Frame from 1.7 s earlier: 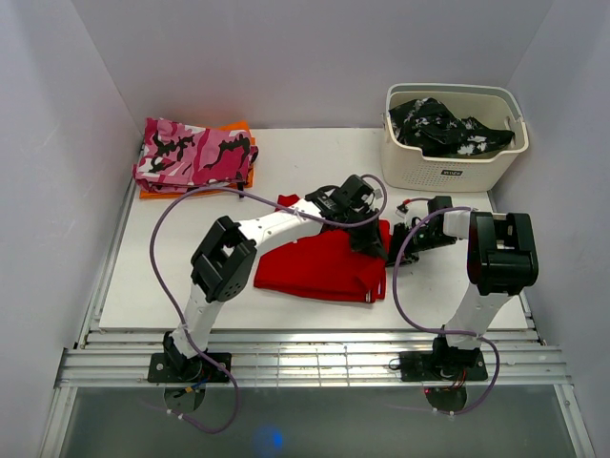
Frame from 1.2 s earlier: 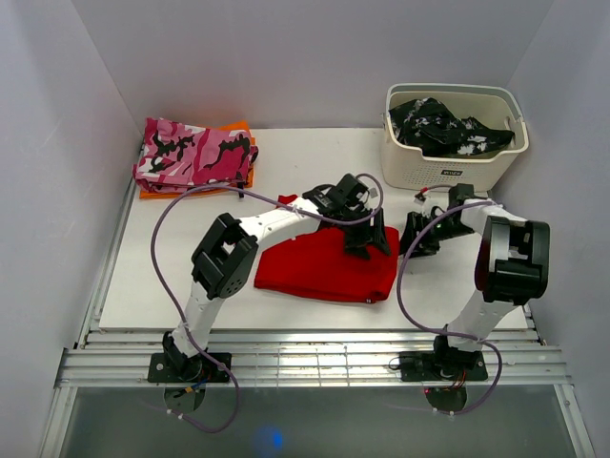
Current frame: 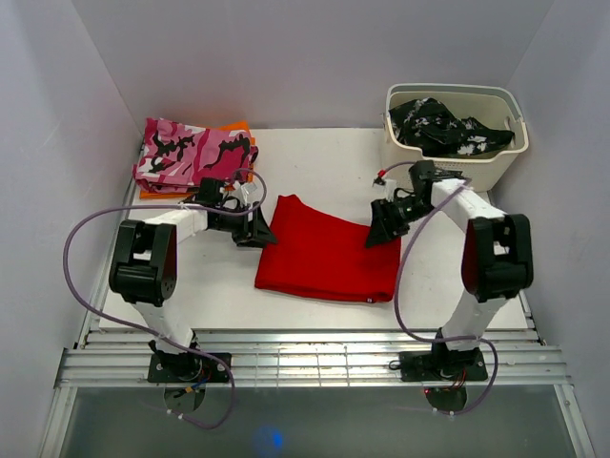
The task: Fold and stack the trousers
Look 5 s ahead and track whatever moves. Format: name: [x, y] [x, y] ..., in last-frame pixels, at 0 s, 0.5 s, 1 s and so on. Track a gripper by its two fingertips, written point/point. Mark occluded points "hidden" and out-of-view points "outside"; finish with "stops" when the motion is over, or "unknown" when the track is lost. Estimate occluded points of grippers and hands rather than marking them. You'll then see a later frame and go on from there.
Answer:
red trousers: [326, 253] [326, 253] [327, 251] [328, 247] [328, 241] [329, 240] [328, 238] [325, 237] [323, 237] stops
robot's left gripper: [267, 245]/[278, 241] [341, 251]/[344, 280] [358, 283]/[357, 300] [362, 282]/[362, 282] [365, 273]/[365, 273] [365, 272]/[365, 272] [362, 266]/[362, 268] [291, 232]/[302, 248] [243, 263]/[257, 258] [251, 274]/[262, 267] [257, 267]/[257, 267]
robot's right gripper: [365, 246]/[376, 243] [407, 222]/[429, 220] [403, 256]/[420, 267] [395, 260]/[406, 274] [390, 259]/[398, 277] [377, 252]/[383, 269] [374, 260]/[375, 261] [373, 253]/[373, 255] [368, 261]/[369, 263] stops

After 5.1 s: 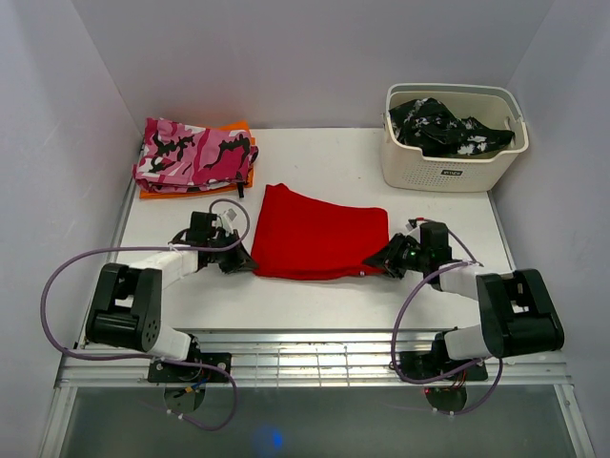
red trousers: [319, 235] [317, 221] [312, 182] [261, 130] [211, 124] [193, 134] [192, 139] [192, 144] stops
robot's left gripper: [257, 266]/[257, 266] [258, 235]/[258, 235] [256, 186]/[256, 186] [202, 137]/[202, 137] [139, 139]/[139, 139] [134, 153]/[134, 153] [136, 166]/[136, 166] [134, 168]/[134, 168] [114, 177]/[132, 167] [91, 129]/[123, 124] [223, 203]/[248, 208]
robot's right gripper: [363, 262]/[365, 264] [356, 242]/[358, 242] [351, 207]/[354, 206] [303, 150]/[305, 149] [243, 148]/[245, 146] [233, 163]/[235, 161] [234, 163]/[236, 162] [236, 161]/[257, 149] [259, 120]/[283, 108] [343, 108]/[371, 92] [387, 233]/[410, 222]

